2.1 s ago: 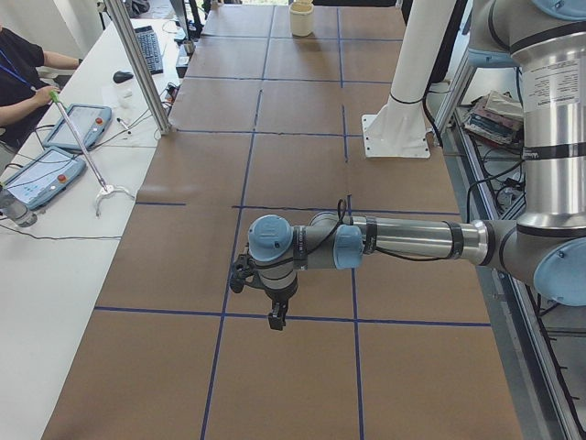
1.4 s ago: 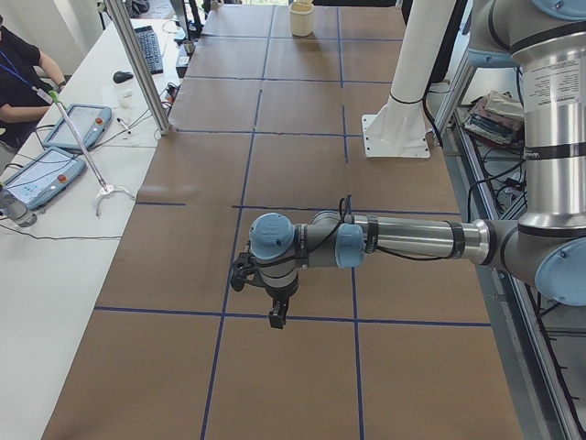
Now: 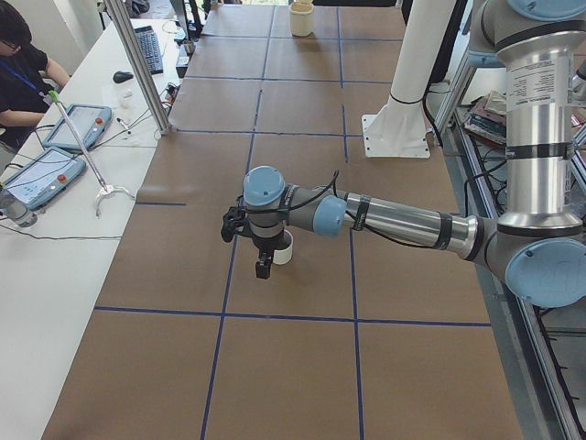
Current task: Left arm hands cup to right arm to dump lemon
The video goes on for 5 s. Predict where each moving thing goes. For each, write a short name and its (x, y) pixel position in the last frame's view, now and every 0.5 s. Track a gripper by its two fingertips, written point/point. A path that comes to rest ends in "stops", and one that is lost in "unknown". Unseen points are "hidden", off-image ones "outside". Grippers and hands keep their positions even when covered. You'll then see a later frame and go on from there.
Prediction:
white cup with handle: (279, 248) (279, 248) (278, 248) (278, 248) (278, 249) (277, 246) (274, 235) (266, 204) (257, 173) (259, 154) (260, 140)
robot's left gripper: (268, 272)/(274, 244) (275, 265)/(278, 240) (280, 264)/(283, 239) (281, 264)/(283, 241) (282, 261)/(282, 247) (282, 256)/(282, 250) (276, 246)/(276, 245) (263, 217)/(263, 216) (259, 177)/(258, 176) (268, 155)/(268, 154) (269, 142)/(268, 141)
robot's right gripper: (305, 3)/outside (305, 3)/outside (305, 3)/outside (305, 3)/outside (305, 3)/outside (305, 3)/outside (303, 3)/outside (295, 10)/(288, 4) (285, 24)/(275, 20) (281, 46)/(269, 42) (273, 66)/(260, 60)

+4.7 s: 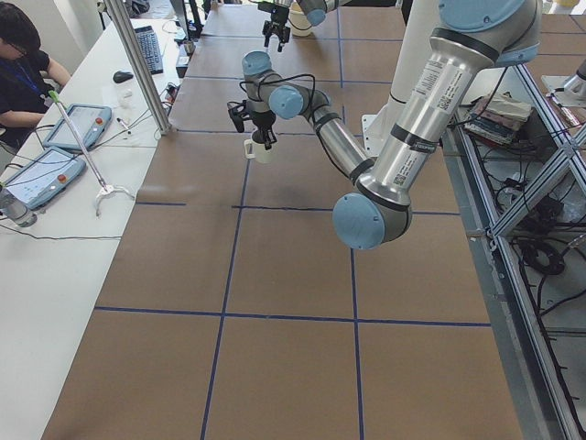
white cup with handle: (261, 148) (259, 136) (260, 126) (261, 116) (267, 111) (272, 106) (278, 101) stops
robot's left gripper: (269, 150)/(268, 149) (268, 138)/(268, 137) (269, 122)/(268, 121) (273, 110)/(273, 110) (281, 101)/(280, 101) (285, 99)/(284, 98) (290, 99)/(289, 99) (292, 98)/(291, 98) stops
robot's right gripper: (280, 54)/(268, 50) (273, 74)/(261, 67) (287, 95)/(276, 86) (290, 103)/(278, 92) (291, 105)/(278, 93) stops

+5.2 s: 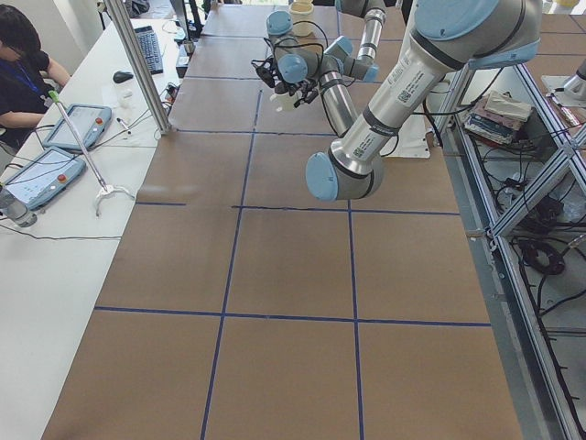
white cup with handle: (281, 100) (282, 98) (282, 96) (274, 84) (275, 62) (282, 37) (288, 17) (294, 10) (300, 3) stops
robot's left gripper: (291, 96)/(287, 91) (287, 108)/(275, 92) (279, 129)/(269, 112) (266, 167)/(267, 147) (257, 210)/(264, 188) (257, 216)/(261, 195) (259, 209)/(262, 188) (260, 205)/(263, 184) stops
robot's right gripper: (295, 108)/(283, 97) (296, 109)/(284, 99) (292, 107)/(280, 96) (280, 98)/(271, 86) (285, 72)/(277, 62) (289, 43)/(282, 33) (296, 25)/(291, 18) (308, 8)/(303, 7) outside/(305, 6) outside/(307, 6) outside/(304, 5)

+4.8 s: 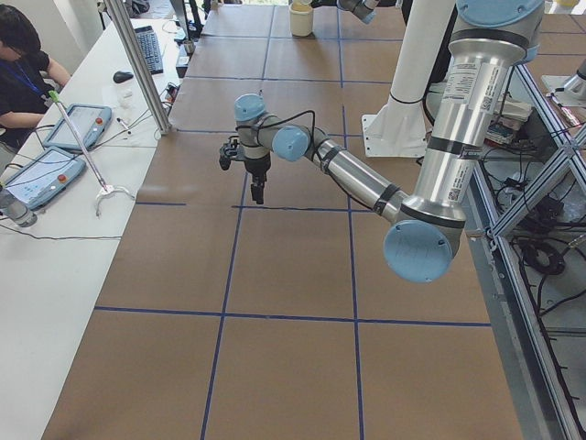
white cup with handle: (301, 1) hidden hidden hidden hidden hidden (302, 4) (292, 7) (281, 9) (276, 11) hidden
robot's left gripper: (260, 204)/(264, 183) (260, 203)/(264, 182) (260, 202)/(264, 181) (261, 202)/(264, 181) (261, 201)/(265, 180) (262, 202)/(265, 181) (263, 202)/(266, 182) (263, 203)/(266, 182) (265, 202)/(268, 181) (267, 182)/(272, 162) (267, 154)/(271, 135)
robot's right gripper: outside/(305, 6) outside/(303, 1) outside outside outside outside/(305, 3) outside/(305, 10) (302, 7)/(298, 9) (287, 14)/(282, 11) (272, 38)/(266, 34) (263, 70)/(256, 63)

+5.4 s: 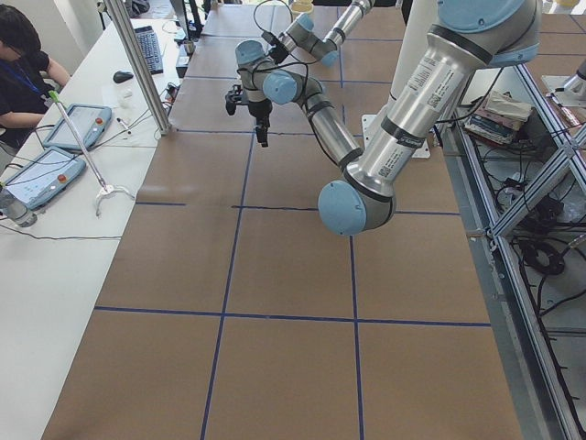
robot's left gripper: (264, 143)/(265, 125) (262, 123)/(260, 105) (266, 113)/(262, 97) (265, 111)/(260, 99) (267, 116)/(263, 106) (270, 119)/(268, 113) (270, 118)/(269, 115) (270, 117)/(268, 114) (269, 117)/(269, 115) stops
robot's right gripper: (261, 92)/(252, 83) (269, 115)/(263, 103) (271, 122)/(264, 108) (272, 122)/(265, 108) stops

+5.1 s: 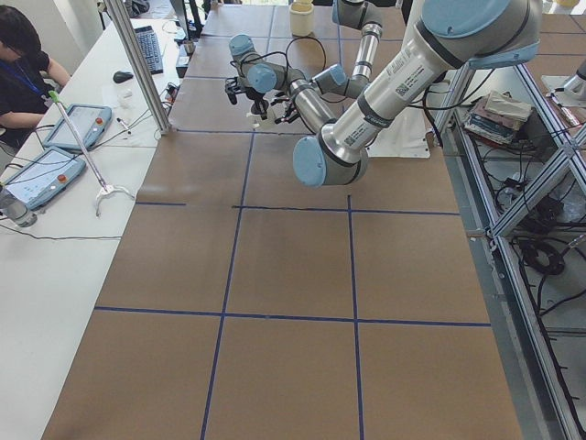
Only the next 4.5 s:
white cup with handle: (261, 116) (251, 131) (242, 146) (243, 166) (255, 190) (266, 214) (271, 231) (270, 240) (270, 243) (270, 245)
robot's left gripper: (265, 120)/(265, 119) (251, 125)/(251, 125) (238, 152)/(238, 151) (246, 180)/(246, 179) (263, 206)/(263, 204) (270, 223)/(270, 221) (269, 237)/(269, 236) (270, 246)/(270, 245) (269, 253)/(269, 251) (269, 259)/(273, 242)
robot's right gripper: (276, 123)/(269, 109) (276, 124)/(269, 109) (274, 116)/(267, 102) (259, 110)/(253, 97) (249, 86)/(243, 75) (252, 60)/(249, 51) (256, 42)/(253, 34) (264, 30)/(259, 22) (265, 28)/(261, 20) (270, 27)/(265, 19)

